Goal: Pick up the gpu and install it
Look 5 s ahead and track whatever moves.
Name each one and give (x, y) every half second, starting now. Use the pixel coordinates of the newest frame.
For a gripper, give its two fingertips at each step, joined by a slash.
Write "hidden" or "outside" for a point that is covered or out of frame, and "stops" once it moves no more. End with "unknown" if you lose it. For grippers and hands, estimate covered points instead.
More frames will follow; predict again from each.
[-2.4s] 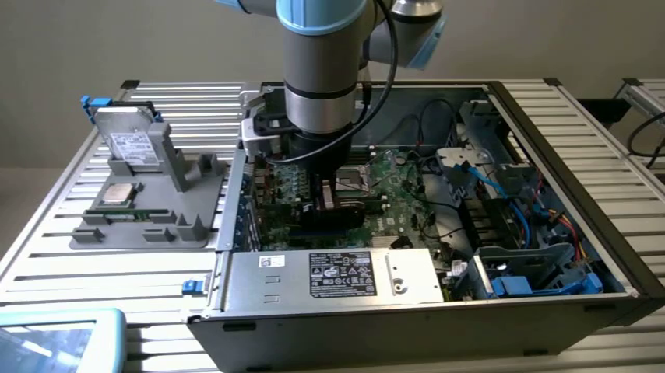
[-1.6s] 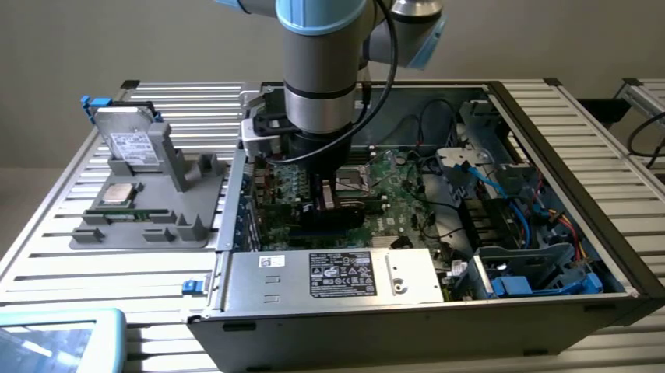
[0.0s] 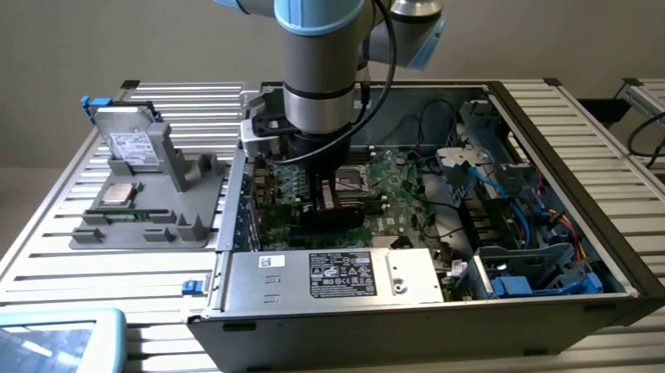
black graphics card: (331, 218) (331, 217) (331, 217) (331, 217) (331, 216) (331, 216) (331, 216) (332, 214) (337, 209) (342, 202) (347, 195)
gripper: (316, 212)/(319, 221) (316, 212)/(318, 221) (316, 212)/(318, 221) (316, 212)/(319, 220) (316, 210)/(318, 219) (316, 210)/(318, 219) (317, 209)/(319, 218) (318, 209)/(321, 217) (322, 204)/(324, 213) (328, 199)/(331, 208) (333, 190)/(336, 199)

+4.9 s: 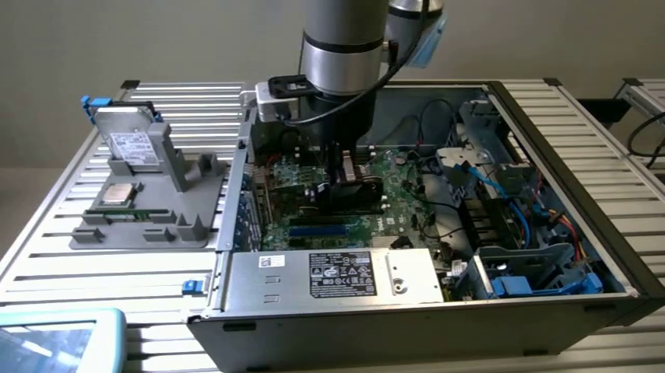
black graphics card: (347, 195) (348, 194) (350, 193) (350, 195) (350, 198) (347, 202) (344, 205) (342, 207) (341, 209) stops
gripper: (332, 191)/(335, 200) (335, 187)/(338, 196) (335, 188)/(338, 197) (336, 190)/(338, 199) (336, 192)/(338, 201) (335, 196)/(335, 205) (328, 198)/(329, 207) (328, 199)/(329, 208) (327, 201)/(328, 210) stops

